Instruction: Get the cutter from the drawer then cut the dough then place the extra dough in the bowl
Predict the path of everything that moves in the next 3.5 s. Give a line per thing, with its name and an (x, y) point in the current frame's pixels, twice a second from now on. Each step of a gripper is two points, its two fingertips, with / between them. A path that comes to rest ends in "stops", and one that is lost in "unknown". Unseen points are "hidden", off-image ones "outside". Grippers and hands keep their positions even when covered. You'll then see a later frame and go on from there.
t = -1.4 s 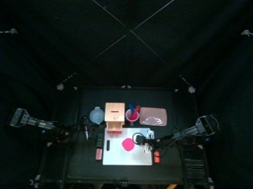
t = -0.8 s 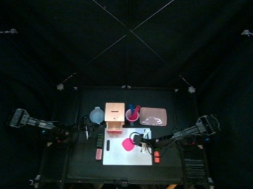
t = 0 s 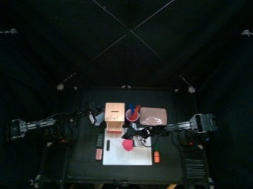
wooden drawer with red front: (115, 126) (115, 126) (114, 126) (114, 126) (114, 126) (114, 124) (114, 122) (114, 120)
robot's left gripper: (102, 109)/(103, 111) (106, 102)/(107, 104) (116, 96)/(116, 98) (117, 96)/(117, 98) (117, 98)/(117, 100) stops
robot's right gripper: (123, 139)/(123, 139) (118, 140)/(118, 139) (116, 141)/(116, 140) (114, 142)/(114, 142) (114, 140)/(114, 140) (114, 138)/(114, 137) (114, 134)/(114, 133) (114, 128)/(114, 128)

